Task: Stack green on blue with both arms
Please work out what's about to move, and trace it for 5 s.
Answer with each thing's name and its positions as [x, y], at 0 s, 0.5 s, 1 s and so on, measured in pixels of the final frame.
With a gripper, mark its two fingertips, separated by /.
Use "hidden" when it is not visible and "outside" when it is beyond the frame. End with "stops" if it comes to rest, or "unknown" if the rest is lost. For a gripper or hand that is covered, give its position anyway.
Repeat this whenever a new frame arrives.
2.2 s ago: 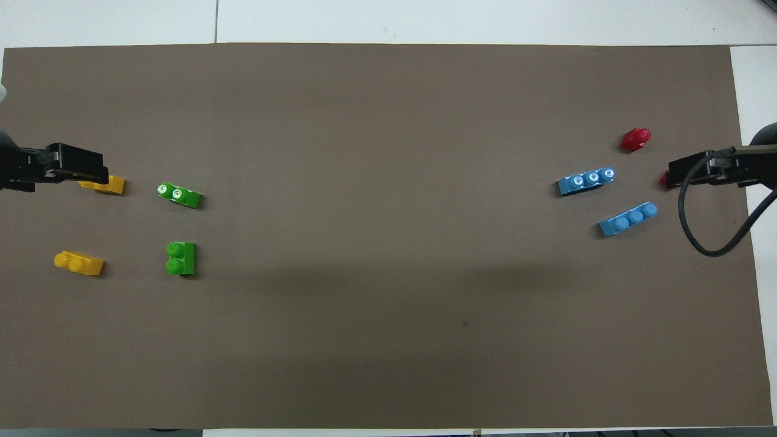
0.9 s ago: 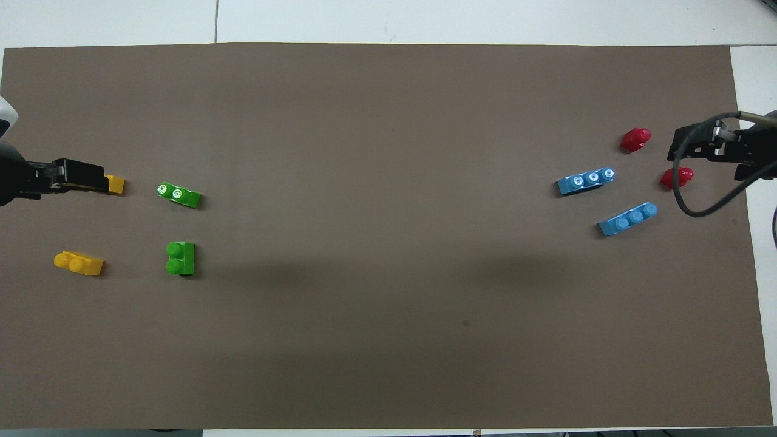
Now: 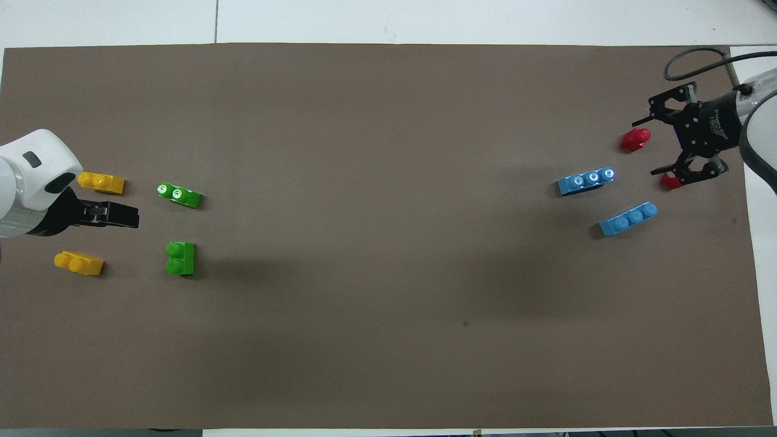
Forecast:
green two-stud brick: [181, 259] [181, 259] [181, 259] [181, 259] [181, 259] [181, 259] [175, 253] [156, 231] [172, 223] [223, 224] [265, 222]
long blue brick: [586, 181] [586, 181] [586, 181] [586, 181] [586, 181] [587, 182] [581, 180] [541, 164] [459, 173] [413, 190] [394, 193]
robot's left gripper: [133, 220]/[78, 219] [145, 233]/[94, 230] [162, 245]/[116, 242] [172, 248]/[128, 244] [192, 248]/[148, 245] [200, 260]/[157, 257] [191, 260]/[172, 260] [161, 227]/[143, 229] [186, 214]/[170, 225] [227, 211]/[216, 228] [264, 212]/[261, 231]
robot's right gripper: [653, 169]/[636, 125] [634, 177]/[620, 136] [621, 187]/[606, 148] [614, 192]/[600, 156] [612, 197]/[599, 160] [606, 193]/[598, 167] [601, 186]/[596, 172] [560, 165]/[555, 149] [467, 179]/[463, 163] [430, 196]/[428, 179] [410, 199]/[408, 183]

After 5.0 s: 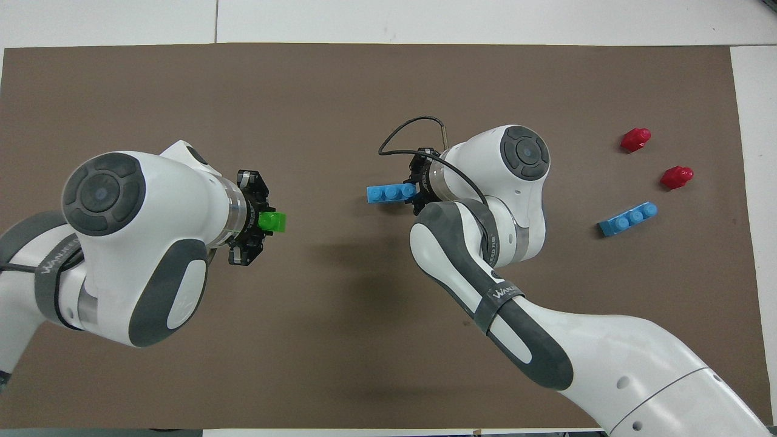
green two-stud brick: [270, 222] [324, 213] hidden hidden hidden hidden hidden hidden hidden hidden hidden
robot's left gripper: [268, 210]/[266, 229] [320, 204]/[323, 221] [359, 197]/[362, 213] [371, 184]/[375, 200] [386, 190]/[390, 206] [389, 185]/[393, 201] [390, 183]/[395, 199] [391, 182]/[396, 198] [392, 183]/[395, 199] [392, 184]/[395, 200] [378, 176]/[383, 206]

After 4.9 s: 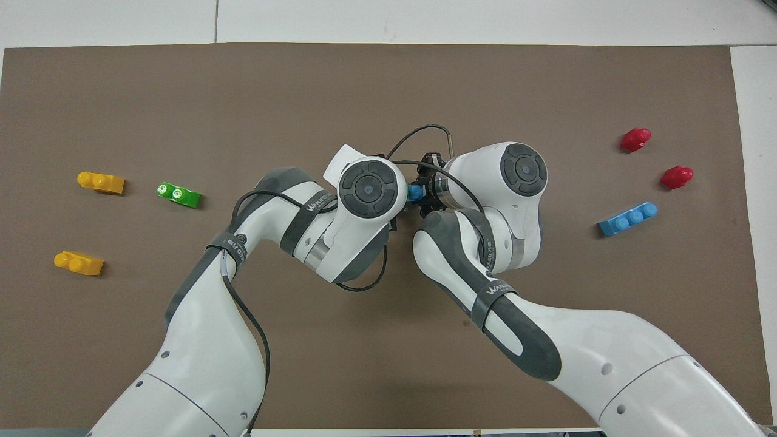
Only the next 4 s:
robot's left gripper: [382, 181]/[386, 204] [360, 155]/[369, 198] [293, 139]/[291, 192] [186, 145]/[154, 197] [144, 205]/[82, 228] [139, 220]/[74, 238] [139, 204]/[74, 214] [130, 185]/[64, 195] [125, 181]/[58, 186]
robot's right gripper: [417, 200]/[416, 185] [418, 200]/[417, 184] [425, 211]/[423, 177] [460, 196]/[460, 157] [541, 172]/[524, 126] [615, 174]/[573, 136] [692, 186]/[629, 177] [715, 195]/[650, 189] [717, 196]/[652, 191]

